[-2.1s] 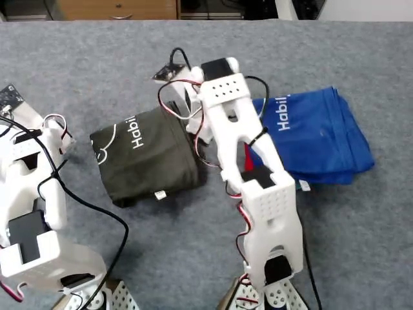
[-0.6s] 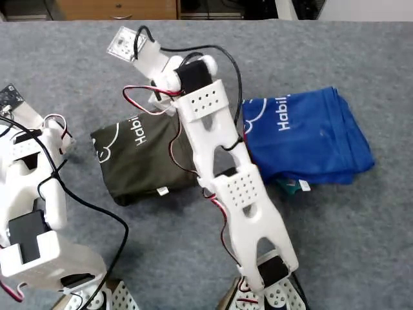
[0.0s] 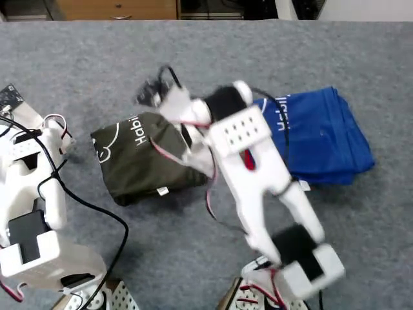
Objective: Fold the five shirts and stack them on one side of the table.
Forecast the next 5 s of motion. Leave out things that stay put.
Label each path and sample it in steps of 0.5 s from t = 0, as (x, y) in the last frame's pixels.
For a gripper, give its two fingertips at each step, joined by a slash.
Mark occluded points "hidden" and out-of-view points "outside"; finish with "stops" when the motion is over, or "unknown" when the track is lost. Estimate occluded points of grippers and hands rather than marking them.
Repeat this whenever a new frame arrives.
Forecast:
olive green shirt: (148, 152) (148, 152) (148, 152) (148, 152) (147, 153) (161, 142) (248, 98) (306, 94) (313, 124) (314, 130) (314, 130)
left gripper: (62, 161)/(57, 163) (62, 161)/(57, 163) (61, 161)/(56, 163) (55, 159)/(50, 161) (54, 159)/(48, 160) (54, 159)/(48, 160) (54, 159)/(48, 160) (54, 159)/(48, 160) (54, 159)/(48, 160) (38, 152)/(21, 162) outside
right gripper: (187, 139)/(193, 136) (196, 163)/(213, 157) (161, 151)/(194, 148) (143, 161)/(178, 156) (154, 157)/(167, 154) (184, 121)/(190, 119) (270, 79)/(276, 79) (329, 81)/(336, 84) (350, 112)/(356, 115) (330, 106)/(351, 111) (301, 96)/(322, 98)

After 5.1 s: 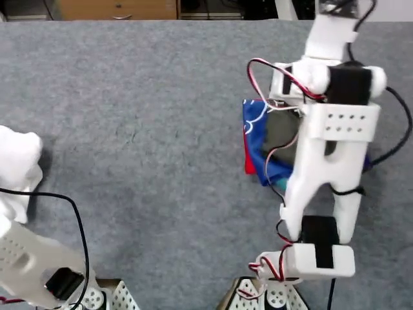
white printed shirt: (5, 173) (5, 176) (57, 142) (88, 175) (93, 183) (91, 185) (97, 182) (112, 183) (124, 187) (126, 187) (127, 186)
left gripper: outside outside (49, 120)/(44, 125) (29, 149)/(8, 171) outside outside (15, 234)/(1, 249) (22, 208)/(1, 221) (45, 185)/(15, 194) (74, 180)/(40, 187) (39, 200)/(26, 202)
right gripper: (296, 94)/(315, 96) (272, 94)/(290, 94) (236, 103)/(254, 99) (199, 123)/(216, 116) (158, 137)/(174, 129) (118, 150)/(132, 140) (130, 156)/(138, 150) (155, 162)/(160, 158) (167, 174)/(173, 169) (165, 161)/(173, 156) (162, 134)/(180, 125)

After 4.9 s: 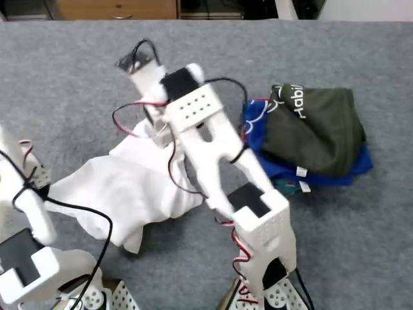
white printed shirt: (127, 186) (127, 186) (127, 186) (127, 186) (128, 171) (130, 152) (131, 132) (150, 139) (164, 145) (156, 146) (149, 147)
left gripper: (44, 197)/(30, 200) (18, 210)/(13, 212) (18, 210)/(13, 212) (19, 209)/(13, 211) (16, 202)/(11, 204) (13, 193)/(7, 196) (10, 184)/(4, 187) (72, 160)/(56, 171) (117, 140)/(94, 156) (96, 138)/(80, 148) (75, 135)/(65, 140)
right gripper: (162, 137)/(179, 128) (163, 120)/(181, 112) (158, 128)/(171, 122) (153, 136)/(161, 132) (146, 108)/(154, 104) (140, 71)/(148, 67) (134, 34)/(142, 30) (182, 48)/(189, 45) (219, 62)/(226, 60) (213, 75)/(219, 73) (207, 88)/(213, 85)

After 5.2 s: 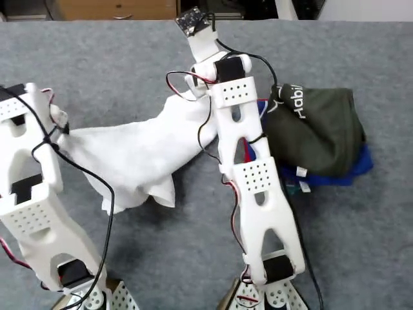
white printed shirt: (146, 147) (156, 143) (162, 140) (161, 140) (161, 140) (162, 140) (162, 140) (157, 130) (145, 105) (147, 103) (145, 137)
left gripper: (66, 134)/(59, 136) (59, 114)/(40, 133) (83, 114)/(61, 131) (99, 121)/(80, 130) (99, 120)/(83, 129) (106, 119)/(85, 131) (103, 127)/(92, 131) (88, 111)/(82, 114) (59, 68)/(53, 71) (14, 89)/(10, 93) (1, 166)/(0, 170)
right gripper: (204, 93)/(210, 90) (225, 71)/(231, 69) (236, 67)/(242, 65) (236, 68)/(242, 67) (236, 68)/(242, 67) (236, 68)/(242, 67) (236, 68)/(242, 67) (229, 51)/(236, 49) (214, 9)/(222, 5) (225, 0)/(239, 0) (214, 21)/(233, 19)

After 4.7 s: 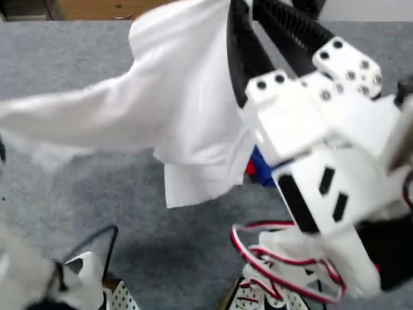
white printed shirt: (158, 113) (137, 153) (108, 155) (104, 140) (107, 142) (113, 143) (103, 141) (101, 136) (95, 117) (92, 113) (102, 123)
left gripper: (2, 119)/(0, 124) (0, 197)/(0, 201) (0, 185)/(0, 189) outside (1, 213)/(0, 218) (8, 198)/(3, 201) (3, 168)/(1, 173) (1, 130)/(0, 135) (0, 107)/(0, 112) (1, 107)/(0, 112) (6, 120)/(2, 123)
right gripper: (237, 0)/(254, 0) (199, 35)/(218, 32) (99, 36)/(119, 27) (117, 6)/(133, 5) (120, 0)/(136, 0) (119, 3)/(134, 0) (117, 2)/(127, 0) (118, 3)/(126, 0) (100, 1)/(109, 0) (89, 4)/(98, 3) (109, 34)/(115, 30)

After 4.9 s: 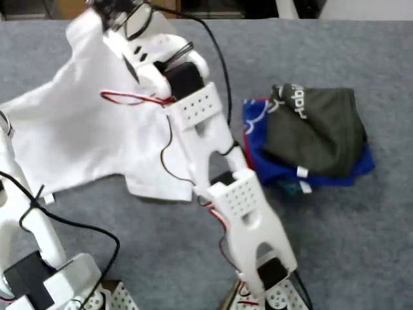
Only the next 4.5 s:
white printed shirt: (99, 119) (114, 141) (111, 143) (108, 146) stops
left gripper: (4, 116)/(0, 119) (17, 136)/(11, 139) (22, 153)/(16, 156) (27, 170)/(21, 173) (28, 182)/(22, 185) (32, 194)/(26, 196) (30, 187)/(17, 189) (26, 180)/(10, 183) (21, 173)/(7, 177) (15, 167)/(5, 170)
right gripper: (102, 19)/(108, 15) (137, 92)/(142, 87) (150, 107)/(154, 102) (162, 123)/(166, 118) (177, 147)/(181, 141) (187, 167)/(192, 162) (170, 158)/(180, 149) (157, 155)/(172, 144) (154, 166)/(168, 154) (151, 176)/(164, 165)

